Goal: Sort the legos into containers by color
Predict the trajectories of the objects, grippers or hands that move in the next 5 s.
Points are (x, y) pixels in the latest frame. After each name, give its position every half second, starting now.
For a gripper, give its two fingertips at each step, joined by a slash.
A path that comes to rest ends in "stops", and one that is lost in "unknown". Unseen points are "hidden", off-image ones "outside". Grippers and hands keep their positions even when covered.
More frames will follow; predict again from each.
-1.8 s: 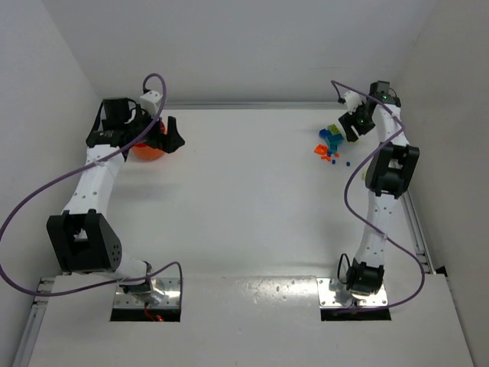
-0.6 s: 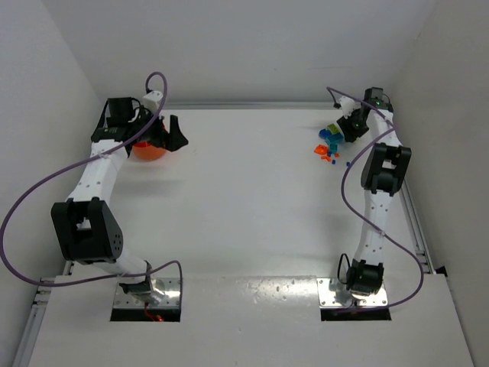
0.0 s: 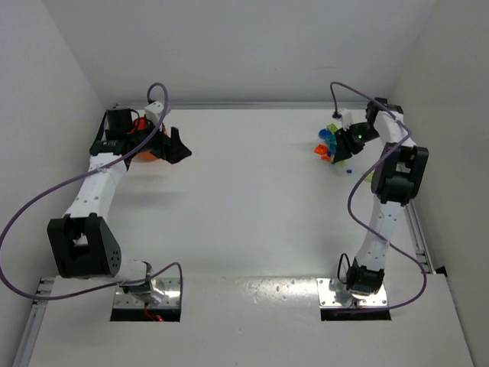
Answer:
lime green lego brick: (341, 161) (291, 151) (266, 179) (259, 190) (256, 194) (256, 193) (257, 193) (223, 173) (175, 143) (152, 133) (149, 132)
robot's left gripper: (174, 141)/(191, 152) (211, 162)/(215, 181) (238, 172)/(235, 195) (249, 177)/(246, 197) (252, 178)/(248, 197) (252, 185)/(249, 198) (251, 187)/(250, 196) (235, 180)/(236, 187) (163, 139)/(167, 143) (144, 132)/(148, 135) (138, 128)/(142, 131)
robot's right gripper: (335, 160)/(339, 157) (292, 150)/(293, 147) (262, 180)/(262, 179) (257, 191)/(256, 189) (254, 195)/(253, 192) (254, 193)/(253, 191) (253, 194)/(253, 191) (261, 182)/(262, 177) (272, 165)/(279, 159) stops

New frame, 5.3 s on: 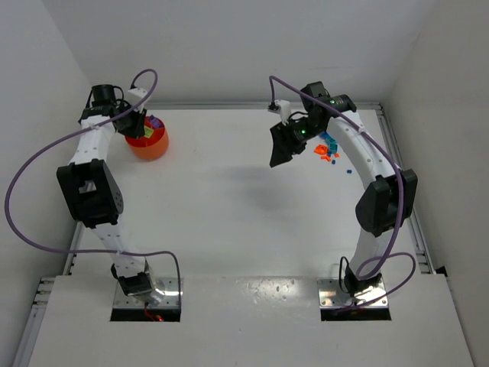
lime green lego brick: (147, 131) (153, 133) (159, 138) stops
robot's left gripper: (139, 131)/(144, 133) (143, 131)/(149, 134) (139, 123)/(160, 132) (145, 87)/(168, 96) (165, 108)/(186, 115) (171, 116)/(191, 122) (172, 116)/(193, 123) (172, 117)/(193, 124) (174, 119)/(195, 126) stops
robot's right gripper: (272, 164)/(278, 158) (272, 164)/(279, 158) (276, 160)/(285, 154) (310, 126)/(329, 121) (325, 127)/(338, 124) (331, 122)/(344, 119) (328, 131)/(341, 128) (330, 132)/(342, 130) (328, 132)/(339, 131) (334, 129)/(344, 128) (336, 129)/(344, 128)

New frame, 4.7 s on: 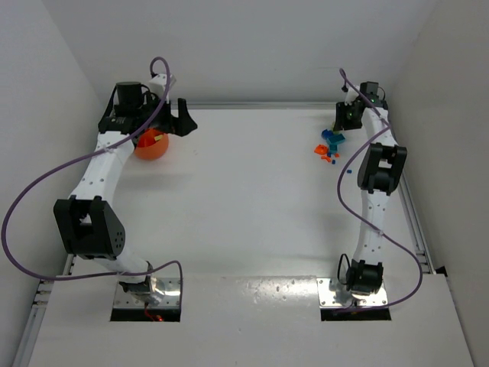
lime green lego brick: (337, 128) (337, 128) (335, 124) (332, 120) (329, 116) (296, 148) (271, 165) (264, 172) (258, 177) (250, 174) (217, 156)
large teal lego brick: (337, 139) (337, 139) (337, 143) (336, 149) (336, 154) stops
small teal lego brick: (333, 148) (333, 148) (334, 152) (334, 157) (335, 162) stops
small orange lego piece: (327, 158) (327, 158) (327, 162) (328, 168) (329, 173) stops
tiny blue lego piece: (333, 161) (333, 161) (334, 165) (336, 169) (337, 174) stops
robot's left gripper: (176, 119)/(196, 125) (177, 120)/(197, 127) (180, 122)/(200, 129) (183, 123)/(202, 129) (200, 132)/(210, 144) (230, 158)/(235, 172) (243, 161)/(248, 175) (252, 169)/(256, 182) (256, 174)/(257, 180) (255, 177)/(256, 180) (207, 148)/(210, 151)
robot's right gripper: (336, 129)/(344, 129) (336, 129)/(344, 128) (335, 131)/(342, 130) (334, 133)/(338, 133) (332, 123)/(336, 121) (300, 157)/(301, 156) (277, 171)/(277, 170) (267, 180)/(267, 179) (261, 183)/(262, 181) (262, 183)/(263, 180) (285, 179)/(293, 173)

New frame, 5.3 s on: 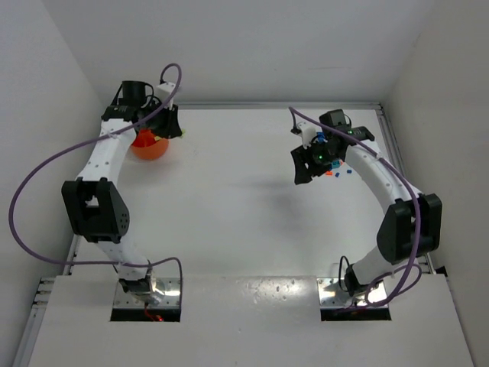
lime green lego brick: (180, 133) (158, 135) (155, 137) (152, 138) (152, 142) hidden hidden hidden hidden hidden hidden
robot's left gripper: (177, 131)/(180, 133) (158, 131)/(163, 133) (150, 130)/(155, 132) (150, 135)/(155, 136) (142, 135)/(154, 139) (154, 111)/(167, 116) (195, 134)/(211, 146) (200, 133)/(217, 147) (201, 134)/(218, 148) stops
robot's right gripper: (296, 182)/(307, 175) (298, 181)/(309, 174) (298, 181)/(309, 175) (297, 181)/(308, 176) (297, 180)/(309, 174) (333, 173)/(351, 166) (359, 188)/(377, 184) (372, 187)/(384, 179) (373, 184)/(382, 174) (371, 188)/(378, 178) (369, 185)/(377, 174)

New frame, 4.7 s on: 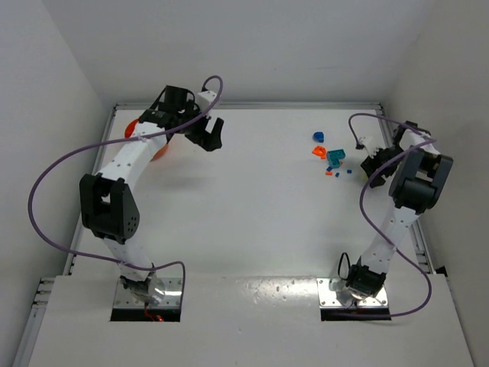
lime green lego brick: (369, 177) (369, 177) (357, 184) (290, 165) (257, 166) (246, 171) (243, 174) (231, 167) (193, 139) (159, 126) (146, 133)
robot's left gripper: (203, 132)/(220, 145) (204, 133)/(221, 146) (205, 142)/(221, 150) (216, 157)/(227, 158) (230, 156)/(239, 156) (237, 164)/(243, 163) (242, 168)/(244, 167) (238, 168)/(240, 167) (189, 135)/(191, 134) (155, 110)/(160, 111) (145, 131)/(151, 134)
robot's right gripper: (371, 186)/(379, 176) (367, 182)/(371, 176) (356, 187)/(359, 184) (292, 166)/(294, 162) (256, 170)/(258, 166) (244, 174)/(247, 169) (244, 176)/(246, 170) (245, 174)/(252, 163) (276, 162)/(287, 149) (280, 164)/(292, 152) (279, 165)/(290, 153)

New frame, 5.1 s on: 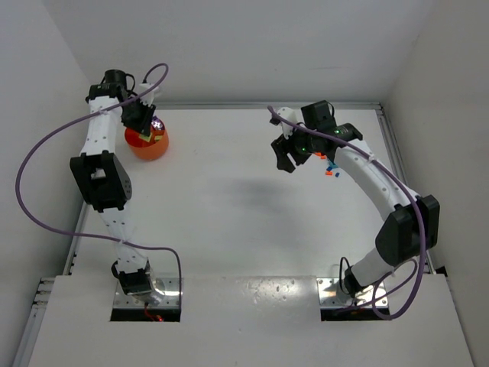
large teal lego brick: hidden hidden hidden hidden hidden (336, 154) (336, 154) (336, 154) (334, 155) (332, 156) (328, 143)
robot's left gripper: (144, 132)/(149, 134) (142, 131)/(147, 134) (145, 135)/(152, 140) (144, 126)/(159, 133) (152, 96)/(174, 110) (180, 125)/(195, 140) (188, 126)/(201, 139) (191, 126)/(204, 139) (192, 125)/(206, 138) (192, 126)/(206, 138) (195, 130)/(208, 141)
robot's right gripper: (279, 165)/(290, 154) (278, 167)/(289, 156) (278, 167)/(289, 156) (284, 165)/(295, 154) (325, 175)/(338, 168) (360, 142)/(365, 134) (356, 161)/(360, 147) (348, 163)/(351, 150) (342, 160)/(345, 147) (337, 157)/(338, 152) (336, 158)/(337, 153)

